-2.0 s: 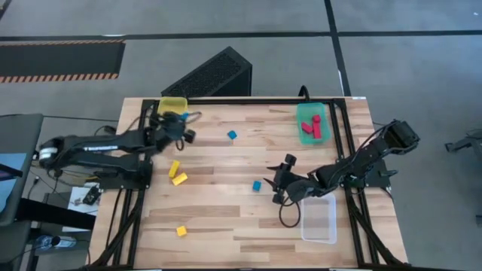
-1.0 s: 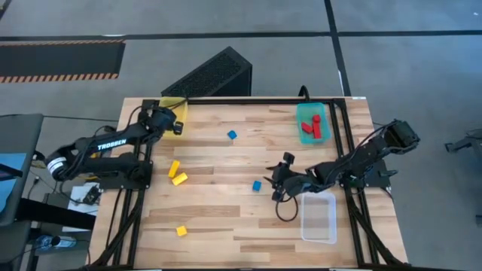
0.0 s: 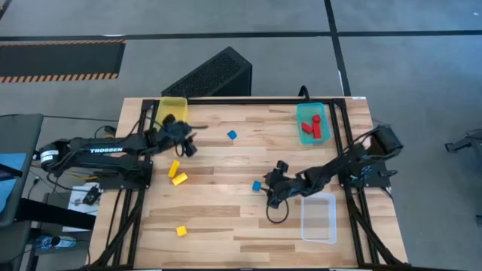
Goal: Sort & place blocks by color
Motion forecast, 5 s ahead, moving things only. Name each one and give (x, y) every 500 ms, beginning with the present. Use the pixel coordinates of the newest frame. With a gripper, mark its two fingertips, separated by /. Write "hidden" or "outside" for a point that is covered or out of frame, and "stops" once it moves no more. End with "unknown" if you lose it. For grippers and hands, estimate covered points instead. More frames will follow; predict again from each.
blue block: (257, 186) (257, 186) (256, 184) (248, 172) (240, 162) (240, 161) (240, 161) (230, 151) (200, 122) hidden hidden
robot's left gripper: (192, 127)/(196, 133) (205, 143)/(207, 149) (206, 143)/(209, 149) (210, 143)/(213, 148) (233, 155)/(235, 161) (246, 165)/(246, 171) (245, 166)/(245, 167) (240, 150)/(241, 152) (209, 119)/(211, 121) (171, 113)/(174, 114) (165, 116)/(170, 117)
robot's right gripper: (260, 187)/(263, 176) (253, 193)/(256, 181) (254, 190)/(256, 183) (245, 175)/(246, 167) (236, 166)/(238, 157) (237, 167)/(239, 158) (239, 168)/(240, 159) (249, 160)/(254, 150) (254, 154)/(258, 145) (254, 153)/(258, 145) (250, 162)/(254, 152)

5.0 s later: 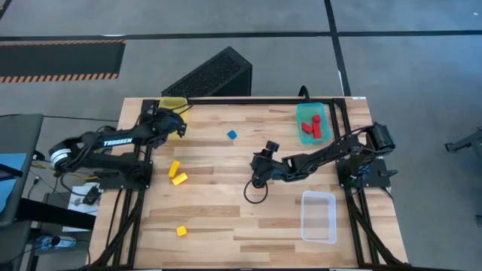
robot's left gripper: (164, 116)/(170, 118) (173, 113)/(179, 116) (181, 113)/(186, 117) (182, 115)/(187, 119) (181, 113)/(187, 117) (180, 112)/(186, 116) (180, 112)/(185, 116) (201, 118)/(205, 122) (217, 121)/(221, 127) (233, 129)/(234, 138) (234, 130)/(231, 137)
robot's right gripper: (250, 162)/(253, 153) (241, 159)/(245, 148) (234, 134)/(239, 125) (227, 136)/(233, 128) (226, 137)/(233, 129) (232, 143)/(236, 134) (239, 139)/(239, 136) (239, 140)/(239, 140) (256, 179)/(256, 179) (262, 198)/(261, 197) (262, 196)/(261, 195)

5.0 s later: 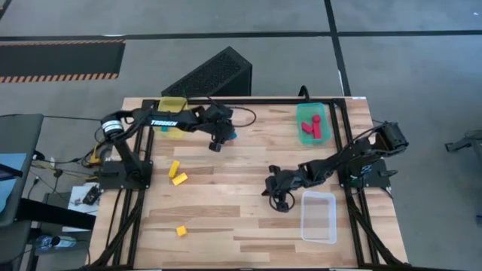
robot's left gripper: (234, 130)/(231, 137) (232, 127)/(230, 134) (234, 128)/(232, 135) (238, 126)/(236, 133) (233, 127)/(233, 134) (226, 133)/(227, 138) (222, 134)/(220, 139) (224, 135)/(217, 141) (225, 134)/(213, 137) (225, 135)/(213, 138) (222, 137)/(217, 139)

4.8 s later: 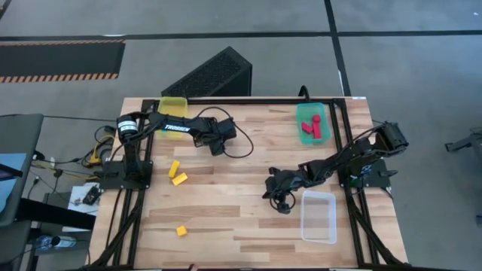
robot's left gripper: (222, 136)/(214, 138) (219, 134)/(215, 137) (199, 106)/(200, 111) (175, 109)/(178, 113) (170, 109)/(175, 113) (179, 111)/(185, 117) (183, 130)/(190, 137) (181, 155)/(187, 161) (178, 170)/(184, 176) (170, 180)/(177, 186) (173, 178)/(179, 184)
robot's right gripper: (262, 199)/(262, 198) (262, 199)/(261, 198) (261, 199)/(261, 198) (260, 199)/(259, 198) (259, 198)/(259, 197) (254, 193)/(253, 192) (230, 188)/(229, 184) (210, 186)/(210, 179) (196, 184)/(194, 175) (185, 182)/(182, 169) (187, 183)/(184, 170)

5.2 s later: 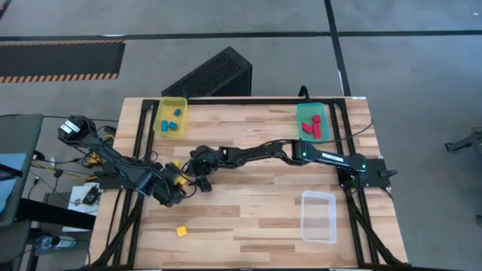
yellow cylinder block: (181, 180) (185, 183) (185, 183) (191, 179) (221, 182) (257, 187) (292, 195) (311, 207) hidden hidden (311, 216)
robot's left gripper: (176, 178)/(182, 185) (182, 181)/(188, 188) (183, 180)/(188, 187) (181, 172)/(186, 180) (183, 165)/(188, 174) (199, 144)/(206, 151) (212, 130)/(218, 139) (216, 126)/(221, 135) (212, 124)/(219, 132) (206, 132)/(212, 139) (191, 144)/(198, 151)
robot's right gripper: (188, 185)/(184, 173) (187, 189)/(184, 177) (186, 190)/(184, 180) (193, 184)/(193, 179) (208, 177)/(209, 171) (250, 184)/(252, 179) (293, 198)/(296, 193) (317, 217)/(322, 212) (315, 218)/(323, 208) (298, 199)/(305, 189) (261, 186)/(265, 175)

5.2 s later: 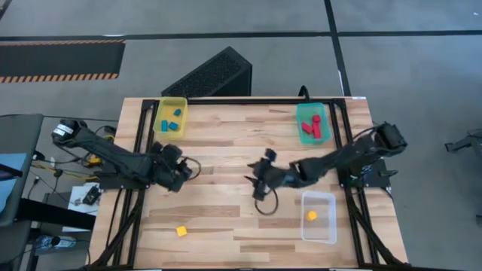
yellow rectangular block: hidden (172, 167) (174, 168) (193, 176) (212, 183) (220, 184) (239, 182) (285, 195) (314, 218) (312, 222) (316, 228)
robot's left gripper: (181, 150)/(188, 156) (176, 162)/(183, 166) (173, 166)/(180, 170) (198, 171)/(200, 174) (215, 180)/(216, 184) (222, 180)/(223, 183) (225, 180)/(227, 184) (235, 163)/(237, 170) (247, 138)/(249, 145) (247, 133)/(249, 140) (246, 144)/(247, 152)
robot's right gripper: (246, 177)/(250, 166) (219, 181)/(221, 170) (222, 184)/(222, 172) (218, 185)/(219, 175) (215, 184)/(218, 175) (218, 187)/(221, 177) (225, 184)/(226, 182) (289, 197)/(289, 194) (317, 221)/(318, 219) (313, 231)/(319, 223) (291, 214)/(296, 203)

